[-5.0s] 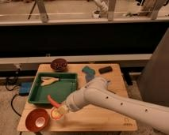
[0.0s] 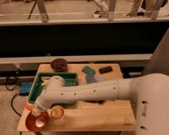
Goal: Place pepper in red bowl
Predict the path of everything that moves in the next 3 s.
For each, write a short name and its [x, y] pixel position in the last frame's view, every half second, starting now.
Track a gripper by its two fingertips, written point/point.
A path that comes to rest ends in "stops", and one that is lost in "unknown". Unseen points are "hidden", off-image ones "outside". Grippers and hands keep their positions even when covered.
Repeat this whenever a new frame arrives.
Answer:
red chili pepper: [31, 108] [30, 109] [31, 109] [32, 110] [33, 113] [37, 115] [38, 115]
robot's right gripper: [35, 114]/[34, 115] [36, 112]/[33, 117] [36, 112]/[33, 118] [38, 114]/[36, 117] [41, 116]/[41, 118] [45, 118]/[44, 120] [47, 114]/[44, 125]

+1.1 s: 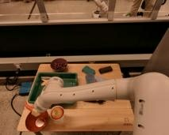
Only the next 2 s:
red chili pepper: [31, 108] [32, 110] [34, 113] [37, 115] [38, 115]
robot's right gripper: [37, 111]/[32, 118] [38, 115]/[38, 116] [42, 117]/[41, 118] [46, 118]/[45, 121] [47, 112]/[43, 127]

